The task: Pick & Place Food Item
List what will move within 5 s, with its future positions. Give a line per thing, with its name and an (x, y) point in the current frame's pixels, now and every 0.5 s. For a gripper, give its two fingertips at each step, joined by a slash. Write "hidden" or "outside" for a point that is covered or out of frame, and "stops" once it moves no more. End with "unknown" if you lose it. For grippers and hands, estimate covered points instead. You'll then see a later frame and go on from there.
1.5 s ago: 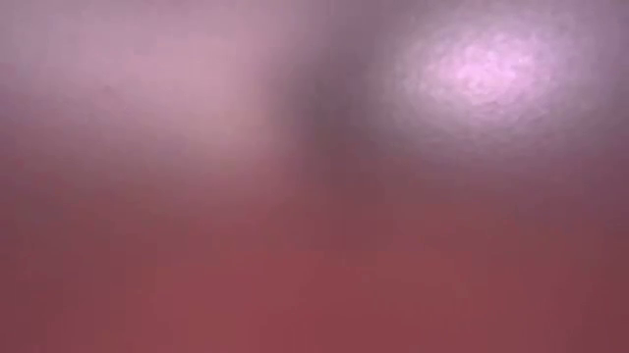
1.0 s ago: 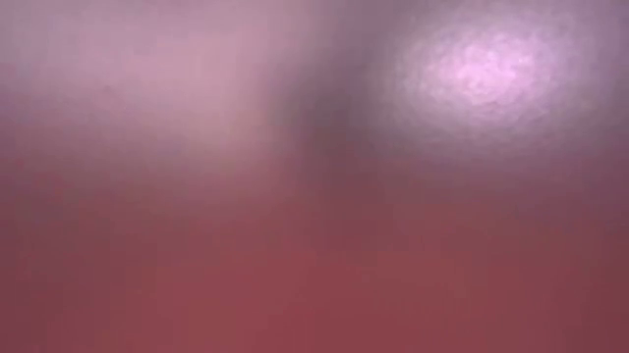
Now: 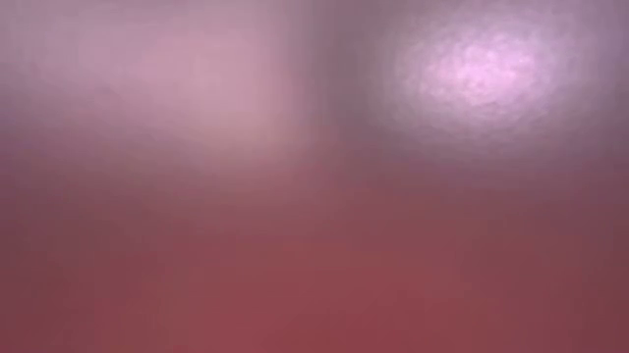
robot's left gripper: (201, 22)/outside (203, 25)/outside (205, 27)/(206, 2) (200, 30)/(200, 5) outside (61, 76)/outside (64, 93)/outside (83, 120)/(20, 83) (176, 97)/(166, 82) (272, 46)/(276, 33) (306, 31)/(309, 18)
robot's right gripper: (336, 140)/(336, 143) (368, 176)/(371, 179) (365, 191)/(369, 194) (369, 184)/(375, 190) (376, 101)/(380, 114) outside/(377, 16) outside/(377, 7) outside/(377, 3) outside/(375, 4) outside/(367, 8) (342, 2)/(351, 19)

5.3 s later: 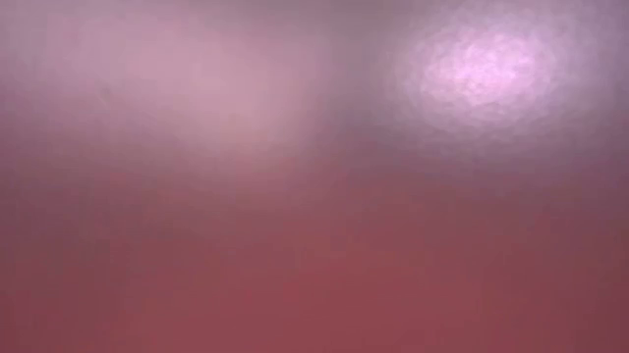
robot's left gripper: (325, 21)/(329, 8) (330, 14)/(333, 1) (329, 17)/(333, 1) (293, 12)/outside (272, 7)/outside (278, 12)/outside (277, 6)/outside (276, 8)/outside (222, 47)/(220, 17) (133, 52)/(108, 16) outside
robot's right gripper: (343, 14)/(351, 30) (343, 36)/(351, 49) (344, 39)/(348, 44) (352, 54)/(357, 59) (378, 140)/(384, 145) (379, 178)/(386, 183) (377, 183)/(386, 190) (363, 161)/(371, 169) (355, 95)/(361, 110) (399, 20)/(408, 37) outside

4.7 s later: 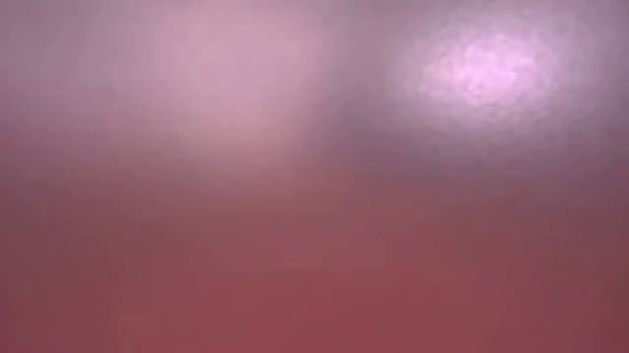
robot's left gripper: (91, 46)/outside outside outside outside outside outside outside outside outside outside outside
robot's right gripper: outside/(422, 4) outside outside outside outside outside outside outside outside outside outside

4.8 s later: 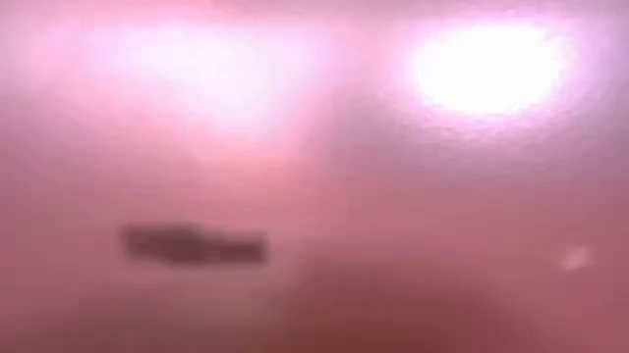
robot's left gripper: outside (190, 7)/outside (49, 103)/(51, 103) (45, 178)/(45, 178) (91, 185)/(91, 185) (100, 180)/(100, 180) (107, 175)/(107, 175) (118, 172)/(118, 172) (109, 172)/(109, 172) (193, 17)/(193, 15) (252, 98)/(255, 70)

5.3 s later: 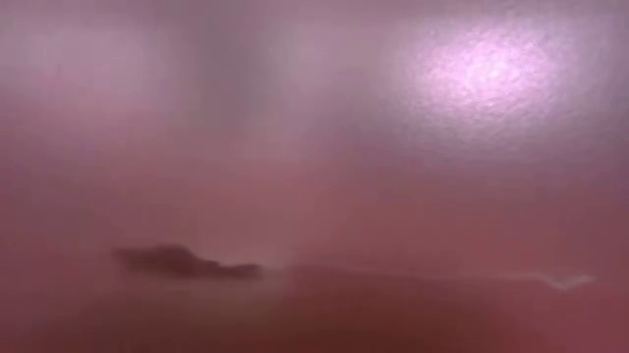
robot's left gripper: (265, 135)/(278, 116) (243, 169)/(259, 153) (246, 195)/(270, 173) (245, 217)/(266, 201) (254, 216)/(269, 205) (263, 211)/(270, 206) (253, 144)/(257, 139) (123, 99)/(127, 93) (121, 121)/(122, 118) (114, 144)/(112, 142) (105, 158)/(103, 158)

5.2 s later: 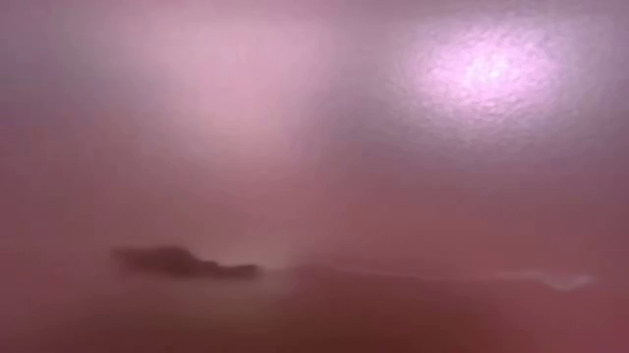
robot's left gripper: (102, 164)/(100, 164) (99, 177)/(98, 177) (100, 177)/(97, 177) (105, 166)/(104, 165) (160, 99)/(159, 84) (297, 89)/(303, 74) (313, 176)/(330, 167) (305, 193)/(329, 186) (306, 196)/(332, 186) (309, 200)/(335, 189) (317, 198)/(344, 186)

